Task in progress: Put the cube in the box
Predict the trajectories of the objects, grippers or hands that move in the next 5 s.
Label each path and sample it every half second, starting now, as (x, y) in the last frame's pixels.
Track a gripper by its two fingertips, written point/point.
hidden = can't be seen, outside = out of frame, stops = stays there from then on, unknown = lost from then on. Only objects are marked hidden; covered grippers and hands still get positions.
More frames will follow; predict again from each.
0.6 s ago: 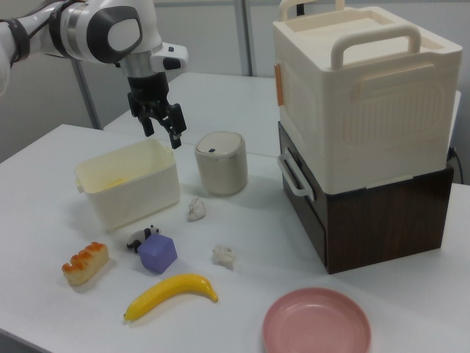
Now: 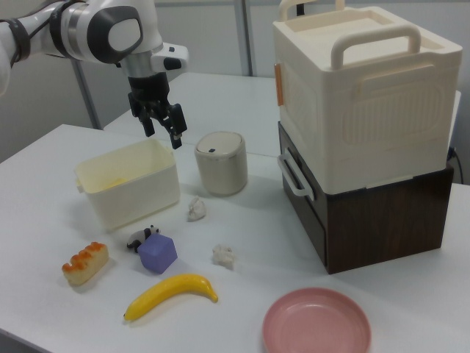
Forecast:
purple cube: (157, 253) (157, 253) (157, 253) (157, 253) (157, 253) (157, 253) (156, 253) (155, 253) (153, 253) (151, 246) (150, 235)
gripper: (177, 147)/(152, 136) (178, 147)/(153, 136) (178, 148)/(153, 137) (176, 152)/(152, 141) (172, 173)/(145, 163) (169, 214)/(138, 207) (177, 251)/(146, 246) (172, 251)/(141, 248) (169, 248)/(139, 244) (169, 248)/(139, 244) (162, 248)/(143, 246)

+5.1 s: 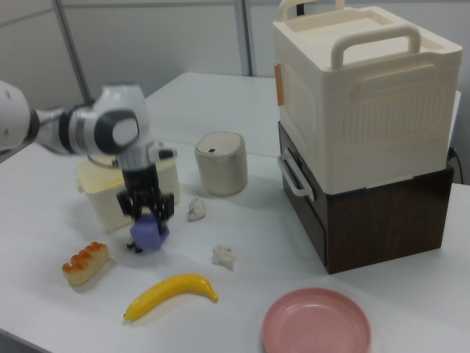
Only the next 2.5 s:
purple cube: (149, 232) (130, 141) (133, 156) (138, 177) (140, 189) (140, 189)
gripper: (162, 235)/(143, 233) (143, 144)/(124, 138) (126, 160)/(111, 153) (137, 154)/(114, 143) (159, 144)/(134, 136) (175, 145)/(147, 136)

